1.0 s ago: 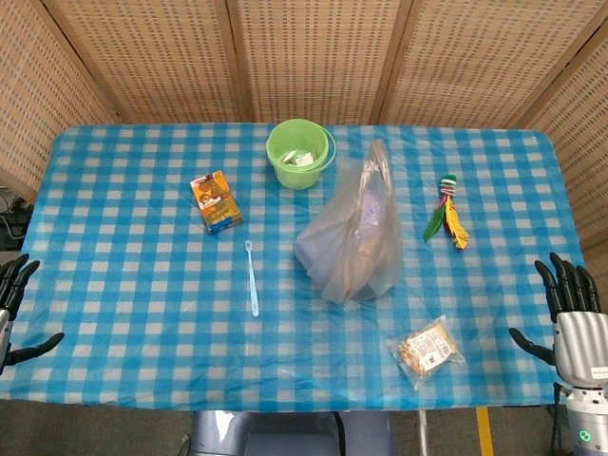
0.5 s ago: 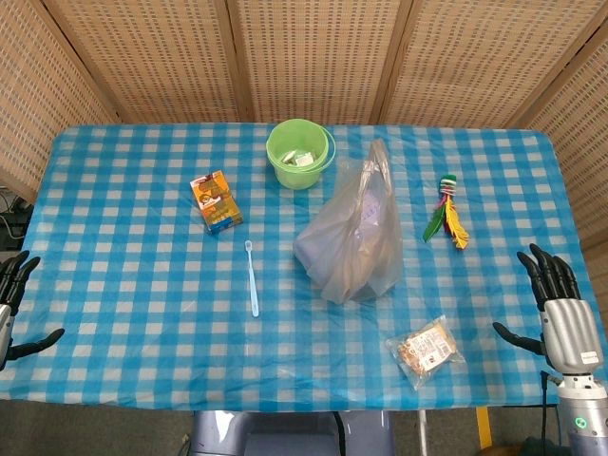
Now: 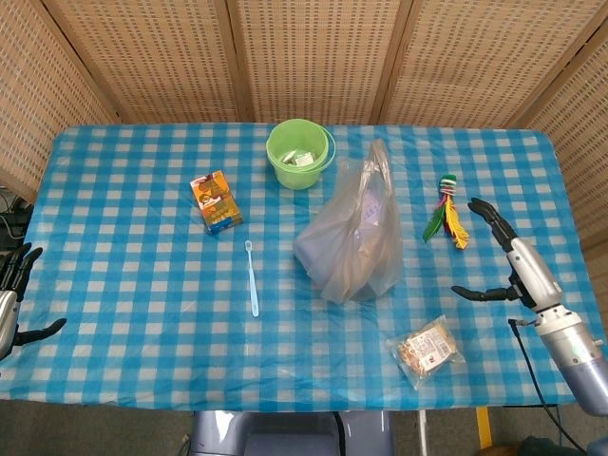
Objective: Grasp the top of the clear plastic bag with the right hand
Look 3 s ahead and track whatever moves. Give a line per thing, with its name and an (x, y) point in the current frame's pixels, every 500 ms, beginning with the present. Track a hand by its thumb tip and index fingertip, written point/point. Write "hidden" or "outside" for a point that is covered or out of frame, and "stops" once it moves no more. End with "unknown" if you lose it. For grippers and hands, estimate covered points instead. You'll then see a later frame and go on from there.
translucent plastic bag: (353, 234) (353, 234) (352, 234) (344, 236) (335, 241) stops
left robot hand: (65, 320)/(41, 249) (64, 313)/(38, 243) (60, 309)/(33, 239) (57, 306)/(30, 236) (54, 304)/(27, 233) stops
right robot hand: (452, 288)/(469, 204) (400, 252)/(399, 163) (360, 247)/(344, 180) (329, 232)/(309, 184) (307, 209)/(302, 182) (306, 192)/(321, 189) (310, 176)/(326, 189)

